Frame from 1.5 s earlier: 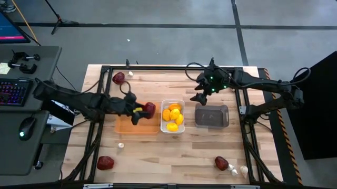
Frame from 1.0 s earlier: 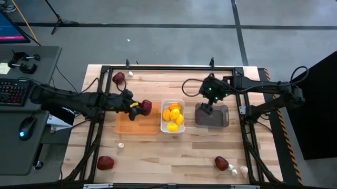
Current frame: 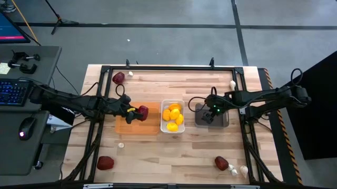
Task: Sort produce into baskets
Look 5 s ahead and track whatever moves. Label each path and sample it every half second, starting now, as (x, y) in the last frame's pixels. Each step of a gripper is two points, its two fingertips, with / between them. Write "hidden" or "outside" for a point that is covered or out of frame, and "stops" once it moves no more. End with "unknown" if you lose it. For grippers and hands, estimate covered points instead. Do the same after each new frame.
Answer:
dark red apple: (142, 113) (146, 118) (150, 122) (149, 118) (152, 116) stops
dark red apple: (118, 78) (118, 78) (118, 78) hidden (118, 78) (119, 78) (123, 79) (129, 82) (138, 100) (135, 113) (132, 115)
robot's left gripper: (140, 111)/(142, 115) (140, 113)/(143, 118) (143, 98)/(145, 104) (132, 73)/(139, 77) (114, 76)/(125, 78) (113, 75)/(124, 77) (117, 81)/(127, 84) (127, 77)/(134, 80) (138, 100)/(145, 106) (130, 113)/(137, 120) (129, 110)/(138, 118)
robot's right gripper: (202, 118)/(209, 111) (200, 118)/(206, 110) (196, 116)/(202, 108) (194, 111)/(201, 104) (192, 107)/(198, 100) (192, 106)/(198, 100) (192, 107)/(198, 100) (192, 107)/(198, 100) (192, 106)/(199, 99) stops

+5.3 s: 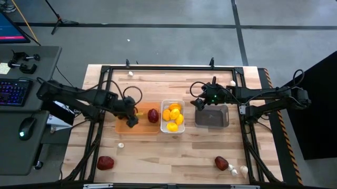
dark red apple: (105, 163) (105, 163) (105, 163) (105, 163) hidden hidden hidden (140, 117) (138, 122) (143, 124) (145, 124)
robot's left gripper: (129, 115)/(137, 123) (116, 138)/(121, 150) (109, 146)/(108, 161) (107, 153)/(102, 168) (105, 153)/(101, 168) (106, 155)/(102, 168) (124, 143)/(123, 154) (140, 114)/(145, 123) (139, 118)/(144, 127) (138, 115)/(145, 124) (141, 115)/(147, 124)
robot's right gripper: (191, 102)/(198, 96) (187, 105)/(192, 99) (185, 116)/(190, 112) (183, 125)/(189, 122) (181, 133)/(188, 128) (182, 135)/(188, 130) (181, 136)/(186, 130) (181, 133)/(186, 127) (182, 136)/(186, 129) (182, 132)/(186, 126) (188, 140)/(193, 132)

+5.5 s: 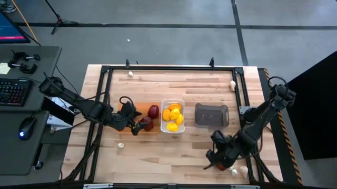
dark red apple: (222, 163) (222, 163) (221, 163) (202, 154) (166, 127) (151, 116) (149, 118) (152, 124) stops
robot's left gripper: (142, 114)/(149, 123) (142, 110)/(150, 119) (143, 109)/(150, 120) (152, 92)/(155, 102) (137, 80)/(135, 91) (137, 82)/(135, 93) (138, 83)/(135, 93) (138, 82)/(135, 93) (139, 83)/(137, 95) stops
robot's right gripper: (207, 156)/(216, 148) (217, 166)/(228, 159) (216, 166)/(227, 158) (202, 155)/(207, 151) (161, 128)/(165, 122) (146, 116)/(150, 112) (143, 114)/(148, 110) (142, 117)/(144, 111) (161, 126)/(164, 115) (191, 157)/(195, 149) (210, 176)/(216, 170)

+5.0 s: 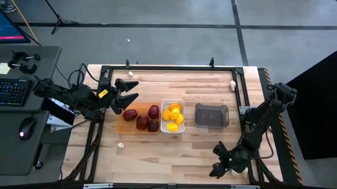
small white garlic bulb: hidden hidden hidden hidden hidden (183, 139) hidden hidden (210, 123) stops
robot's left gripper: (138, 82)/(138, 93) (138, 82)/(138, 93) (138, 82)/(138, 93) (138, 82)/(138, 93) (130, 77)/(128, 89) (131, 80)/(129, 91) (132, 80)/(130, 91) (134, 82)/(133, 92) stops
robot's right gripper: (210, 176)/(216, 170) (222, 170)/(231, 161) (227, 172)/(236, 164) (229, 170)/(233, 166) (217, 166)/(219, 164) (182, 141)/(184, 139) (209, 116)/(211, 115) (211, 120)/(218, 119) (207, 146)/(212, 142) (231, 178)/(239, 173) (232, 178)/(239, 173)

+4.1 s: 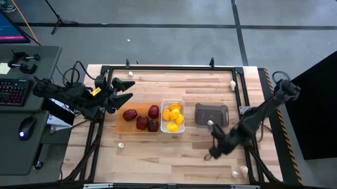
small white garlic bulb: (235, 174) hidden hidden hidden hidden (216, 123) (214, 119) (212, 115) (209, 111) stops
robot's right gripper: (211, 154)/(217, 150) (231, 179)/(239, 174) (234, 178)/(240, 174) (232, 176)/(234, 174) (206, 151)/(207, 151) (216, 125)/(217, 125) (216, 121)/(218, 120) (213, 122)/(221, 119) (212, 159)/(218, 155) (222, 176)/(228, 171) (227, 174)/(237, 166)

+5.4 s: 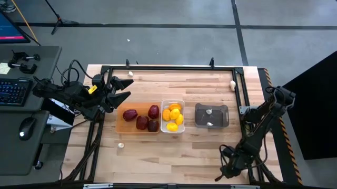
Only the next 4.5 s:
robot's left gripper: (133, 81)/(131, 92) (133, 81)/(131, 92) (133, 80)/(131, 92) (133, 80)/(131, 91) (133, 80)/(130, 91) (133, 80)/(130, 91) (133, 80)/(130, 91) (120, 70)/(117, 81) (119, 70)/(114, 80) (125, 76)/(122, 88)
robot's right gripper: (231, 177)/(242, 169) (237, 175)/(248, 166) (241, 176)/(249, 165) (240, 173)/(247, 165) (243, 175)/(249, 166) (242, 178)/(247, 169) (244, 178)/(248, 171) (236, 168)/(238, 165) (222, 148)/(224, 146) (217, 117)/(221, 116)

